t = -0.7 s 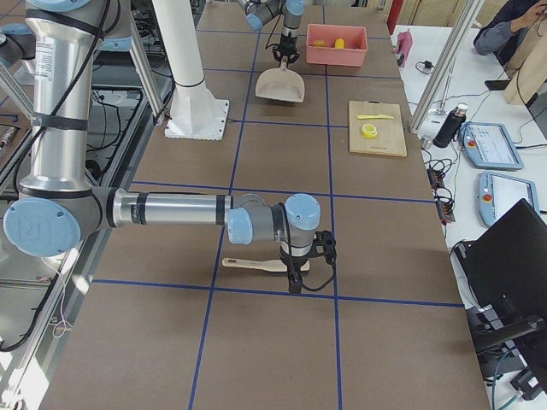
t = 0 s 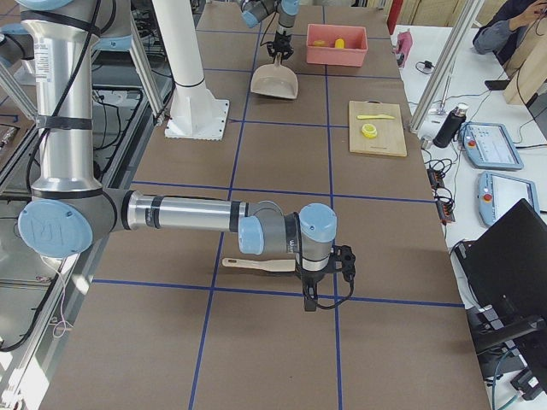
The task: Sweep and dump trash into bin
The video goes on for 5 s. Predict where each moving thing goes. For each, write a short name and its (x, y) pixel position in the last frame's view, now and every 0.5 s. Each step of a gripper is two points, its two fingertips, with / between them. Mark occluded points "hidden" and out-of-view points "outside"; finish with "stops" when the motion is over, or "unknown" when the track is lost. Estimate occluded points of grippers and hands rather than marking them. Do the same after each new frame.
robot's left gripper: (277, 67)/(277, 67) (276, 66)/(275, 65) (286, 63)/(270, 60) (295, 48)/(281, 51) (310, 17)/(300, 23) outside outside outside outside stops
robot's right gripper: (305, 277)/(308, 306) (310, 278)/(313, 307) (312, 261)/(315, 290) (300, 269)/(300, 299) (294, 275)/(294, 305) (294, 275)/(294, 305) (294, 276)/(293, 306) stops

